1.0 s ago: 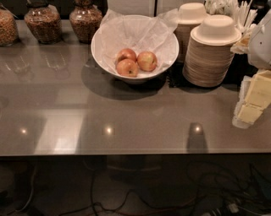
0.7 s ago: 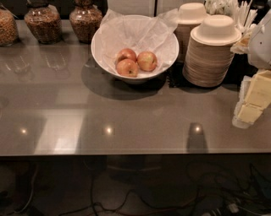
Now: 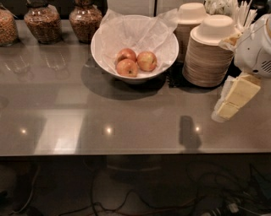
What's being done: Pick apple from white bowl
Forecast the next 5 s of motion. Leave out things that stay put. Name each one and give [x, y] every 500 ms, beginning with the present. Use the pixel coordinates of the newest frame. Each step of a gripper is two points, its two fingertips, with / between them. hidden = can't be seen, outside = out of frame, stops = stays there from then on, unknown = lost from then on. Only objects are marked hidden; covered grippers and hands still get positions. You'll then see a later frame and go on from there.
robot gripper with yellow fingers: [217, 119]/[220, 44] [193, 103]/[203, 32] [178, 85]/[188, 19] [166, 70]/[175, 8] [153, 60]/[163, 1] [151, 62]/[155, 2] [148, 62]/[148, 8] [146, 61]/[145, 20] [147, 63]/[144, 24] [147, 66]/[145, 31] [147, 68]/[145, 36]

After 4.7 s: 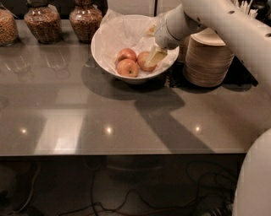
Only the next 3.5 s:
robot gripper with yellow fingers: [147, 66]/[145, 34] [148, 69]/[145, 38] [148, 72]/[145, 42] [148, 73]/[146, 46] [147, 73]/[146, 50] [147, 72]/[145, 51] [147, 72]/[147, 50] [148, 72]/[148, 49]

